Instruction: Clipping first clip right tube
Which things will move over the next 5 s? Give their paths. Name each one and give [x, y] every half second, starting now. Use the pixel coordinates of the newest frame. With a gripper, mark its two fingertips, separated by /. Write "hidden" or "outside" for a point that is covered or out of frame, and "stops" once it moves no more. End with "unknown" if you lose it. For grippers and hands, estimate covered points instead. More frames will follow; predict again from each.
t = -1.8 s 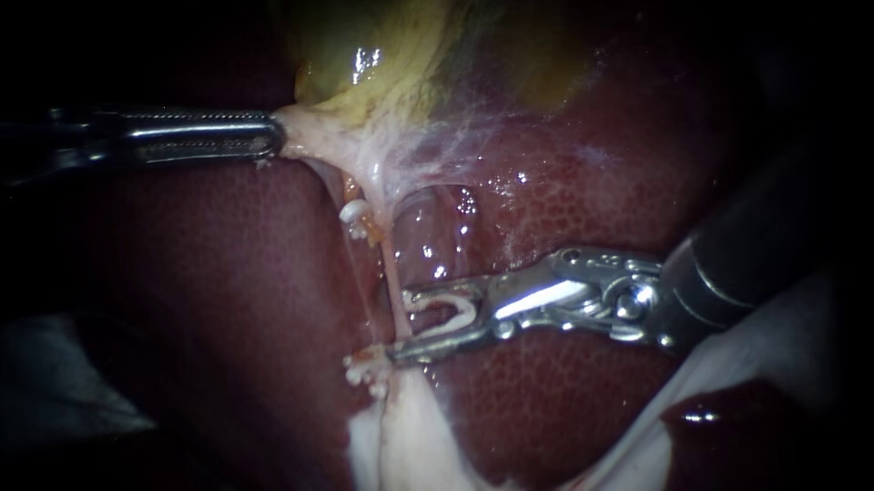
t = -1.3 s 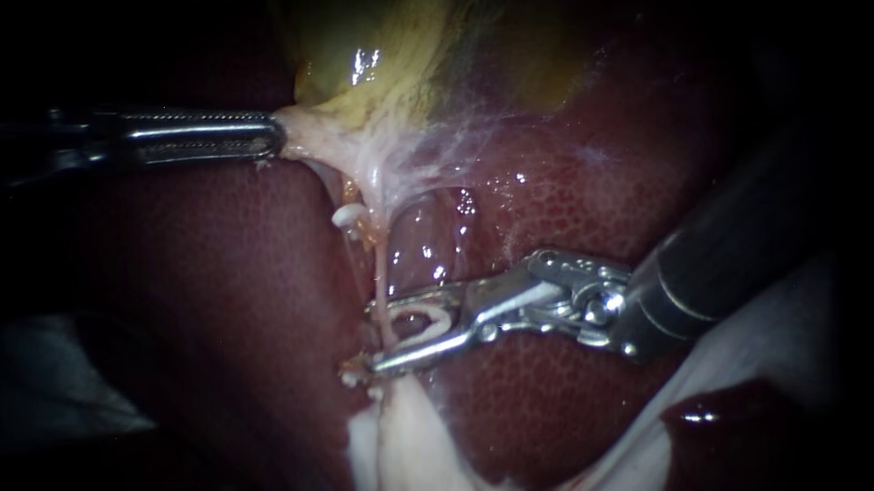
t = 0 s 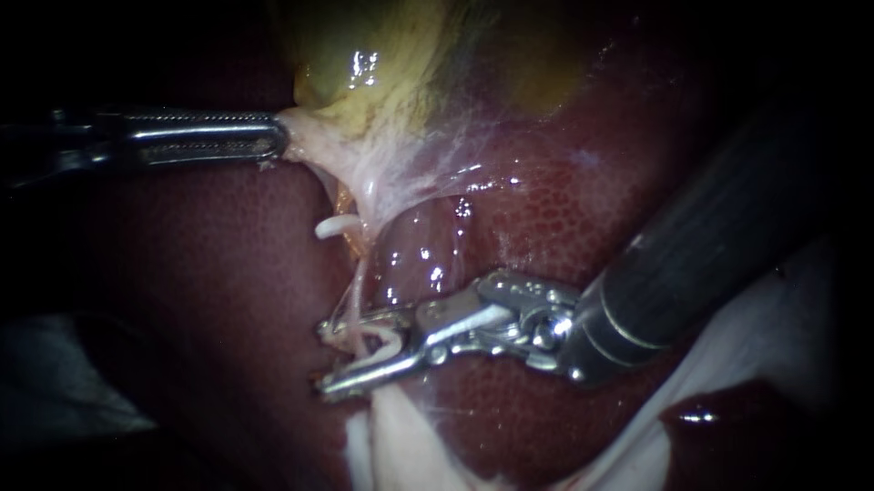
white surgical clip: [366, 348] [413, 322] [420, 315] [402, 325] [388, 332] [376, 344] [369, 363] stops
thin pink tissue tube: [356, 299] [388, 286] [394, 284] [384, 286] [374, 288] [365, 296] [363, 308] stops
right gripper: [321, 329]/[318, 394] [371, 304]/[367, 363] [380, 298]/[375, 357] [361, 304]/[352, 366] [347, 312]/[339, 373] [333, 323]/[330, 386] [321, 341]/[324, 406] stops

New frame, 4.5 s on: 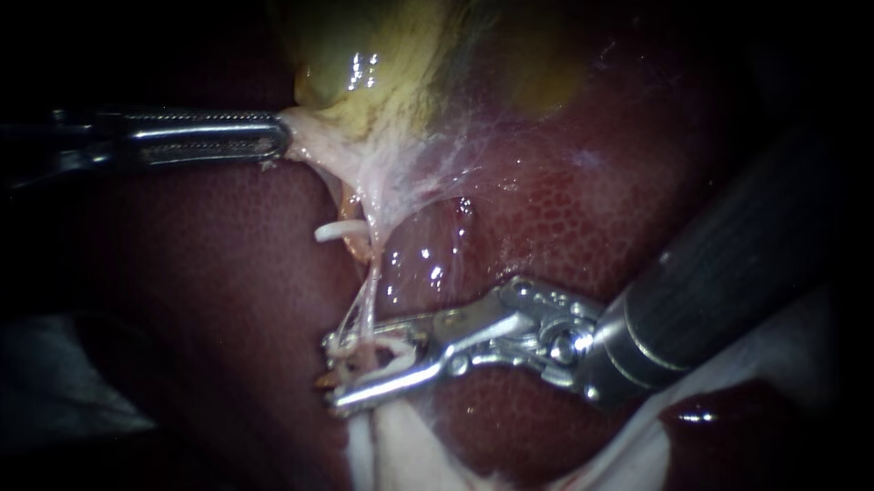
white surgical clip: [376, 361] [376, 361] [402, 335] [435, 310] [464, 295] [473, 289] [468, 282] [455, 285] [433, 301] [409, 331] [397, 340]
thin pink tissue tube: [369, 308] [369, 308] [385, 294] [399, 284] [405, 282] [405, 283] [400, 283] [397, 284] [397, 284] [392, 287] [388, 290]
right gripper: [326, 341]/[329, 405] [326, 341]/[329, 405] [358, 318]/[355, 376] [396, 295]/[391, 349] [428, 281]/[422, 336] [438, 272]/[429, 327] [434, 265]/[425, 318] [421, 268]/[412, 321] [398, 284]/[389, 338] [365, 313]/[363, 372] [353, 321]/[352, 381]

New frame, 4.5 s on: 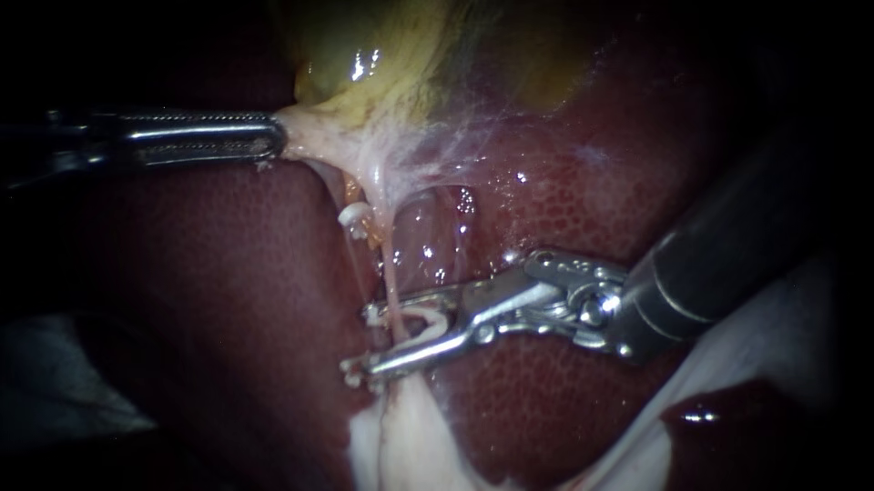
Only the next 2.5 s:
white surgical clip: [410, 330] [398, 339] [387, 349] [378, 355] [376, 355] [382, 348]
right gripper: [366, 312]/[363, 371] [353, 320]/[353, 380] [341, 328]/[342, 390] [331, 339]/[333, 390] [325, 355]/[325, 376] [330, 349]/[330, 367]

